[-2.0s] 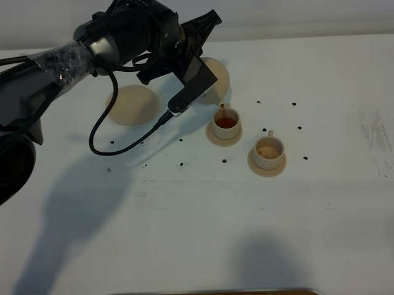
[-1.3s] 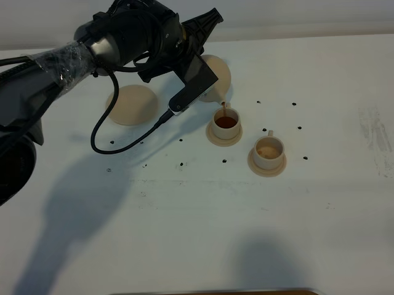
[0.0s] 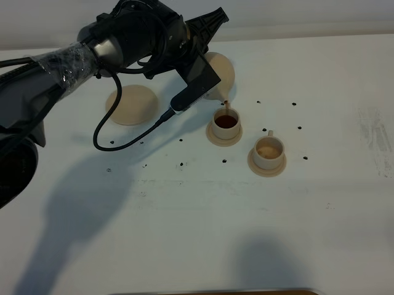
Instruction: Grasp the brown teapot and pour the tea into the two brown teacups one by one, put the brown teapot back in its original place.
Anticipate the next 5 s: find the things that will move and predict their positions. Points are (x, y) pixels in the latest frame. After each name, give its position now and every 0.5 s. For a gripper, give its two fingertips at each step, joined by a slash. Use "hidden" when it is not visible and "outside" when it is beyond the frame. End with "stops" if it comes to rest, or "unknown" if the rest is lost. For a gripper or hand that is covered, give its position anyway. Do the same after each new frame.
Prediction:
brown teapot: (214, 76) (213, 79) (213, 81) (212, 83) (201, 85) (190, 86) (181, 89) (183, 104) (187, 101) (212, 98) (234, 104)
black robot gripper: (194, 68)/(199, 61) (194, 70)/(198, 63) (193, 72)/(198, 65) (193, 74)/(198, 68) (183, 86)/(184, 80) (174, 98)/(170, 92) (166, 110)/(158, 105) (169, 124)/(161, 120) (171, 122)/(163, 118) (184, 102)/(184, 94) (207, 100)/(210, 92)

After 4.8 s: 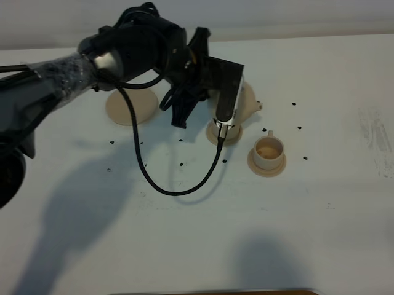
brown teapot: (233, 103) (238, 106) (243, 109) (247, 111) (251, 108) (255, 107) (257, 108) (259, 107) (262, 107) stops
black robot gripper: (204, 100)/(207, 92) (213, 100)/(216, 92) (221, 100)/(225, 93) (228, 100)/(233, 93) (233, 95)/(238, 88) (238, 92)/(243, 86) (242, 91)/(247, 85) (245, 89)/(251, 84) (249, 87)/(256, 82) (250, 85)/(256, 80) (252, 85)/(259, 80)

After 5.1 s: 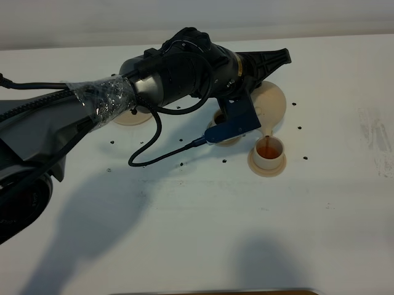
brown teapot: (263, 106) (263, 105) (264, 105) (267, 106) (271, 109) stops
black robot gripper: (253, 85)/(260, 81) (255, 85)/(261, 81) (256, 85)/(263, 81) (259, 86)/(266, 82) (263, 89)/(270, 85) stops

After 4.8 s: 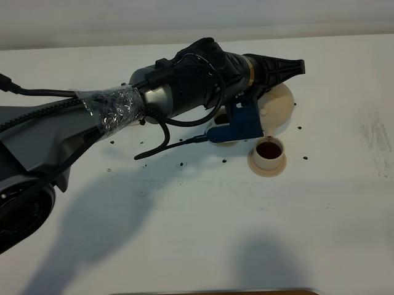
brown teapot: (271, 107) (272, 108) (273, 109) (271, 113) (258, 117) (239, 115) (223, 157) (223, 169) (221, 142) (179, 124) (136, 106)
black robot gripper: (263, 88)/(270, 84) (264, 90)/(271, 85) (265, 91)/(272, 87) (260, 96)/(266, 92) (236, 109)/(240, 102) (214, 127)/(211, 119) (207, 181)/(199, 176) (210, 193)/(201, 188) (205, 168)/(196, 163) (164, 148)/(155, 145) (123, 128)/(113, 126)

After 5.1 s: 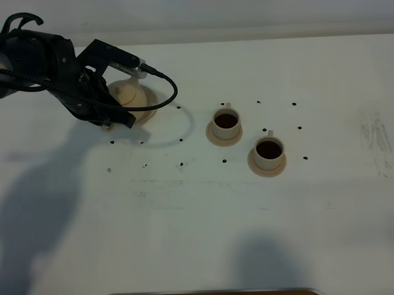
brown teapot: (126, 101) (118, 100) (116, 92) (120, 102) (123, 100) (126, 99) stops
black robot gripper: (113, 124)/(103, 122) (107, 120)/(98, 118) (105, 114)/(96, 112) (111, 123)/(101, 120) (116, 121)/(102, 118) (121, 118)/(104, 116) (120, 110)/(102, 108) (107, 97)/(88, 96) (20, 73)/(6, 75) outside outside

